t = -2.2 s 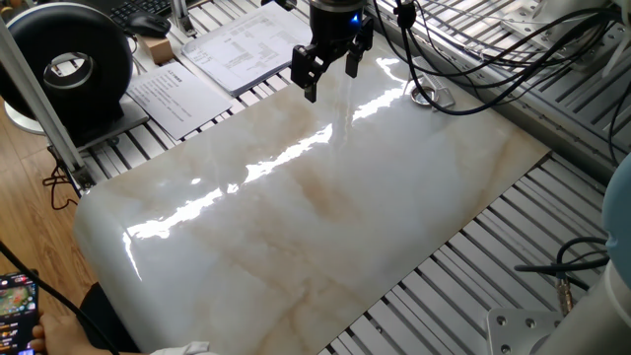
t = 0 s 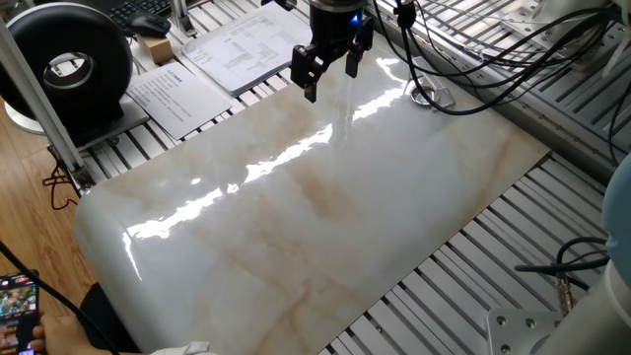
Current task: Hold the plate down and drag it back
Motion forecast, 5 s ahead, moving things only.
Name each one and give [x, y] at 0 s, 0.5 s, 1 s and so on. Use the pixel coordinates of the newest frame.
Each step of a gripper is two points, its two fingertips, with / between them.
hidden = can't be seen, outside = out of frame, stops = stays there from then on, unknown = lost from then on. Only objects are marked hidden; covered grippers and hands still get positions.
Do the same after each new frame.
gripper: [313, 99]/[351, 78] [313, 99]/[351, 78] [313, 99]/[351, 78] [330, 95]/[331, 95] [329, 96]/[330, 96] [339, 94]/[341, 92] [351, 90]/[352, 89] [361, 90]/[362, 89] [366, 91]/[374, 83] [357, 97]/[372, 84] [362, 98]/[379, 84]

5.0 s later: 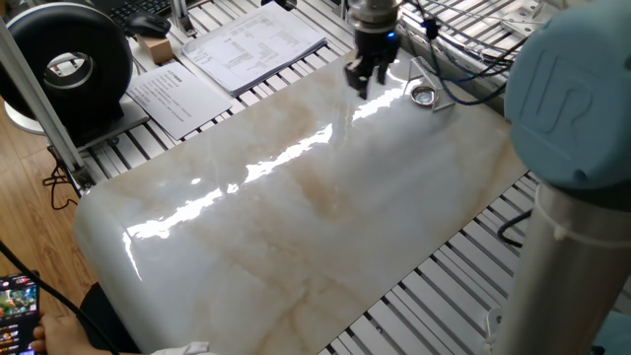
gripper: [361, 98]/[378, 85] [389, 93]/[405, 80] [392, 95]/[408, 81] [389, 95]/[404, 81] [401, 92]/[415, 77] [401, 100]/[415, 86] [402, 105]/[415, 91] [407, 105]/[420, 91] [413, 102]/[425, 89] [413, 104]/[422, 94] [413, 106]/[420, 97]

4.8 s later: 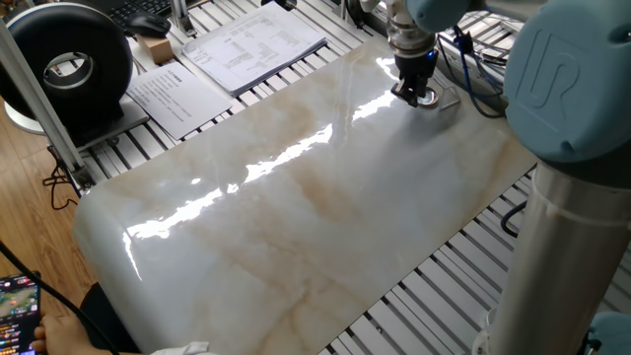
small round metal plate: [426, 98] [426, 98] [426, 98] [426, 98] [426, 98] [426, 98] [424, 97] [421, 96] [415, 99] [403, 105] [392, 113]
gripper: [413, 106]/[421, 96] [414, 106]/[421, 97] [414, 104]/[418, 100] [414, 103]/[417, 100] [411, 107]/[420, 96] [412, 106]/[419, 97] [412, 105]/[418, 98] [414, 102]/[414, 101] [409, 103]/[409, 102] [397, 105]/[397, 105] [384, 113]/[384, 113]

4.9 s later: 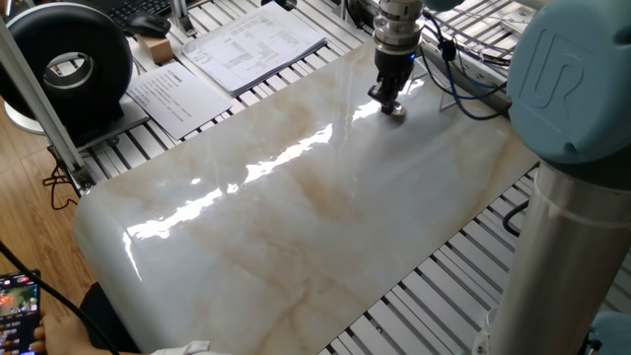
small round metal plate: [393, 112] [386, 117] [377, 123] [365, 129] [357, 136] [341, 145] [327, 154] [308, 167] [299, 175] [294, 177] [290, 179]
gripper: [386, 112]/[386, 112] [377, 115]/[377, 115] [371, 116]/[371, 116] [356, 121]/[356, 121] [351, 126]/[351, 126] [335, 135]/[336, 135] [323, 142]/[323, 141] [304, 154]/[304, 153] [296, 162]/[296, 162] [283, 172]/[283, 172] [275, 179]/[290, 170]

